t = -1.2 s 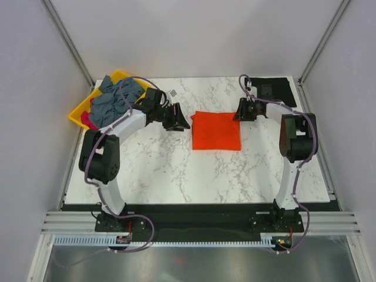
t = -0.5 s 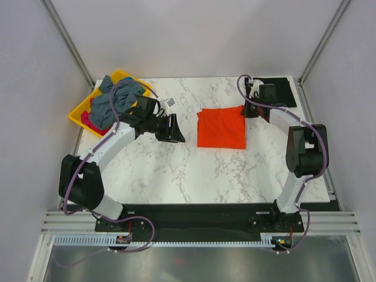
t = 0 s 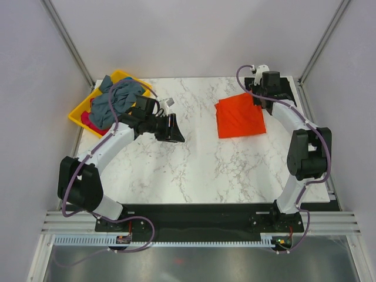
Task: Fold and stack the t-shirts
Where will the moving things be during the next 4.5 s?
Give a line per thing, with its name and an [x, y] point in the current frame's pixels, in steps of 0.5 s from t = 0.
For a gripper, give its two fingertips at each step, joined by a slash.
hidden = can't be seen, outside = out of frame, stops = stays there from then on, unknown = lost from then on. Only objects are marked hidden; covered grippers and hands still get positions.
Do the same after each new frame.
folded orange t-shirt: [240, 116] [254, 108] [263, 99] [267, 95] [268, 94] [275, 90] [277, 92] stops
robot's left gripper: [178, 141]/[184, 140] [178, 141]/[184, 141] [178, 141]/[184, 141] [177, 142]/[184, 142] [177, 142]/[184, 142] [177, 143]/[183, 142] [176, 143]/[183, 142] [174, 136]/[181, 136] [157, 132]/[171, 139] [152, 139]/[167, 145]
robot's right gripper: [256, 98]/[256, 98] [270, 88]/[270, 88] [278, 79]/[278, 79] [283, 72]/[283, 72] [286, 75]/[286, 75] [297, 75]/[297, 75] [292, 79]/[300, 82] [282, 79]/[299, 87] [260, 123]/[277, 128] [259, 128]/[275, 133]

